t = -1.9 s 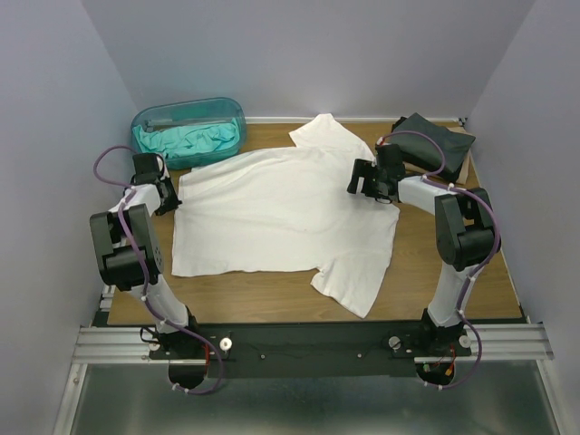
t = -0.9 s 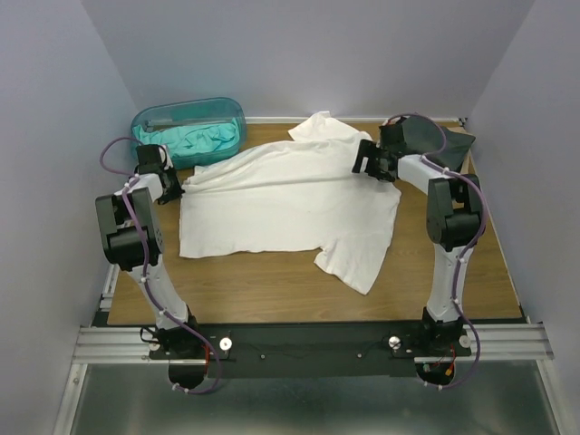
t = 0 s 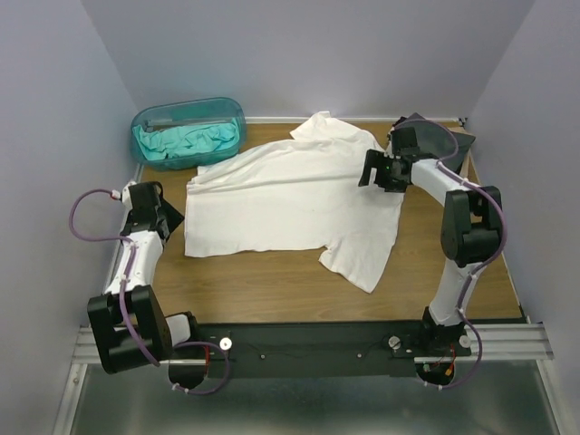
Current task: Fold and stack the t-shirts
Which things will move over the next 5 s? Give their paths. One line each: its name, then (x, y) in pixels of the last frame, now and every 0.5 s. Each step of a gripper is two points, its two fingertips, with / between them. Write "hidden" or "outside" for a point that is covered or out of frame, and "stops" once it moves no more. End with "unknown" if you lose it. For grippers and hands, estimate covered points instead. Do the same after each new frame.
robot's left gripper: (166, 229)/(177, 218) (186, 248)/(195, 239) (185, 255)/(194, 245) (191, 258)/(193, 256) (190, 247)/(190, 247) (191, 228)/(191, 228) (194, 226)/(194, 226) (194, 223)/(194, 223) (194, 224)/(194, 224) (191, 229)/(191, 229) (190, 240)/(190, 240)
robot's right gripper: (361, 185)/(384, 190) (365, 188)/(389, 194) (365, 193)/(389, 200) (365, 193)/(389, 199) (365, 227)/(389, 235) (359, 267)/(380, 273) (363, 290)/(381, 296) (365, 287)/(378, 291) (373, 290)/(373, 290) (384, 294)/(384, 294) (389, 288)/(389, 288)

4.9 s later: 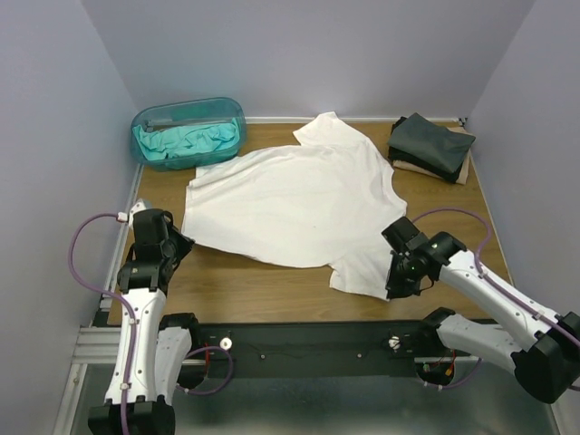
white t-shirt: (306, 208) (304, 203) (300, 197) (299, 190) (298, 187) stops
robot's left gripper: (190, 239)/(190, 239) (199, 233)/(199, 233) (200, 224)/(200, 224) (190, 215)/(190, 215) (187, 217)/(187, 217) (188, 213)/(188, 213) (186, 209)/(188, 208) (172, 195)/(187, 185) (208, 220)/(221, 211) (210, 224)/(224, 216) (208, 221)/(221, 212)
robot's right gripper: (389, 295)/(389, 295) (380, 248)/(380, 248) (367, 195)/(367, 195) (361, 177)/(361, 177) (370, 171)/(370, 171) (377, 168)/(377, 168) (377, 165)/(377, 165) (365, 167)/(392, 169) (389, 212)/(409, 217) (389, 217)/(405, 221) (396, 221)/(399, 222)

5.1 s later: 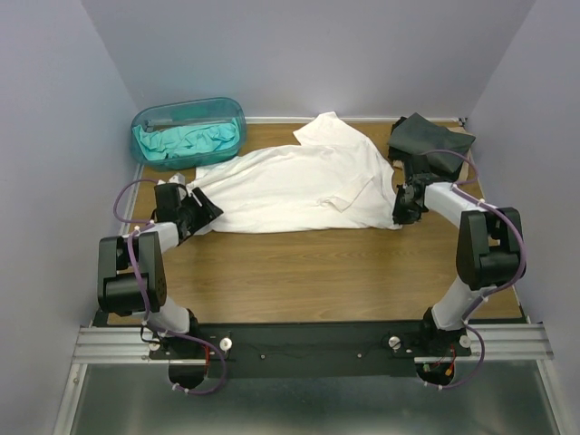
white t-shirt: (298, 184) (298, 184) (298, 184) (298, 184) (298, 184) (298, 184) (298, 184) (298, 184) (298, 184) (300, 191) (303, 207)
robot's left gripper: (208, 220)/(221, 211) (205, 219)/(217, 210) (205, 219)/(219, 211) (203, 198)/(219, 192) (206, 201)/(221, 196) (208, 200)/(222, 195) (209, 200)/(224, 196) (210, 201)/(224, 197) (223, 200)/(237, 195) (224, 218)/(237, 211) (221, 238)/(234, 229)
robot's right gripper: (396, 222)/(398, 222) (400, 223)/(400, 223) (395, 201)/(409, 203) (335, 204)/(349, 203) (334, 212)/(344, 212) (337, 206)/(340, 206) (327, 188)/(327, 188) (311, 186)/(329, 184) (324, 196)/(348, 196) (336, 213)/(361, 213) (346, 240)/(371, 242)

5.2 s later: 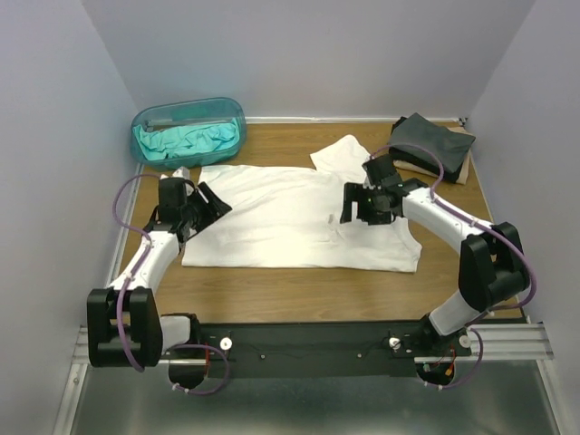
white t-shirt: (304, 215) (305, 217) (307, 225) (307, 238) stops
robot's left gripper: (217, 217)/(231, 208) (233, 221)/(247, 214) (232, 239)/(246, 231) (228, 258)/(242, 248) (211, 193)/(228, 185) (205, 183)/(220, 178) (201, 189)/(217, 184) (192, 196)/(203, 193) (198, 189)/(207, 186) (206, 186)/(208, 185) (212, 188)/(212, 188)
robot's right gripper: (342, 221)/(368, 223) (339, 212)/(364, 213) (345, 226)/(370, 228) (347, 241)/(372, 244) (345, 191)/(371, 194) (351, 159)/(369, 161) (355, 159)/(365, 160) (357, 160)/(358, 160) stops

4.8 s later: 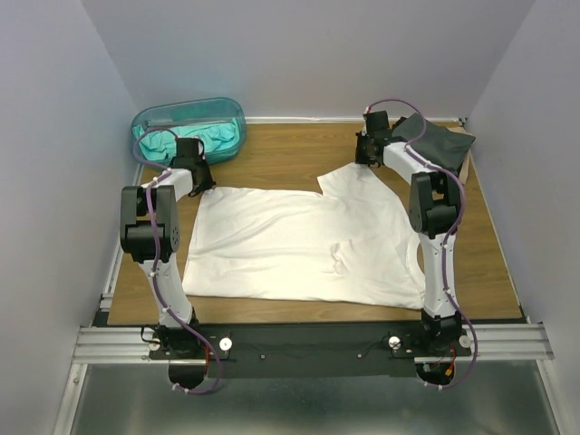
white t-shirt: (307, 243) (307, 240) (307, 239) (305, 216) (304, 218) (303, 229) (303, 233) stops
robot's left gripper: (210, 187)/(210, 187) (210, 174)/(210, 174) (209, 171)/(209, 171) (199, 159)/(199, 159) (200, 175)/(200, 175) (191, 185)/(191, 185) (188, 202)/(188, 202) (185, 210)/(185, 210) (176, 212)/(187, 205) (179, 194)/(192, 188) (182, 200)/(194, 195)
robot's right gripper: (357, 162)/(357, 162) (359, 157)/(359, 157) (359, 150)/(359, 150) (367, 126)/(367, 126) (371, 149)/(371, 149) (375, 189)/(375, 189) (381, 201)/(381, 201) (386, 211)/(386, 211) (371, 222)/(391, 226) (346, 199)/(362, 201) (336, 204)/(347, 205)

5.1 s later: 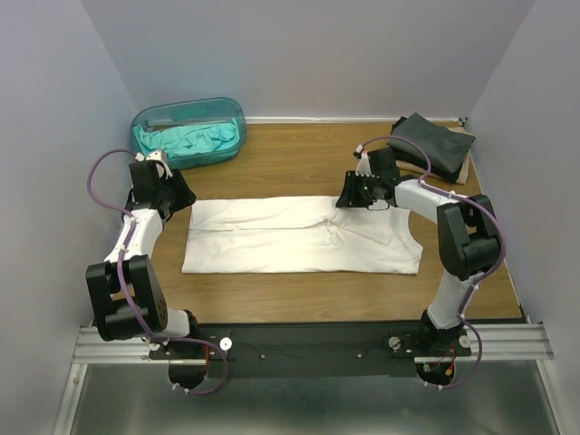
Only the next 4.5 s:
white t-shirt: (303, 235) (303, 235) (303, 235) (303, 235) (303, 233) (302, 226) (292, 215) (286, 215) stops
robot's left gripper: (181, 200)/(194, 195) (182, 201)/(194, 196) (182, 204)/(195, 199) (197, 197)/(210, 193) (230, 209)/(242, 206) (227, 218)/(239, 213) (221, 237)/(233, 231) (220, 227)/(233, 222) (231, 239)/(244, 235) (248, 245)/(262, 243)
robot's right gripper: (337, 205)/(343, 205) (336, 216)/(336, 216) (328, 231)/(340, 231) (333, 215)/(351, 215) (354, 227)/(373, 230) (354, 206)/(373, 209) (330, 167)/(348, 169) (324, 163)/(342, 164) (329, 178)/(348, 179) (329, 173)/(347, 176)

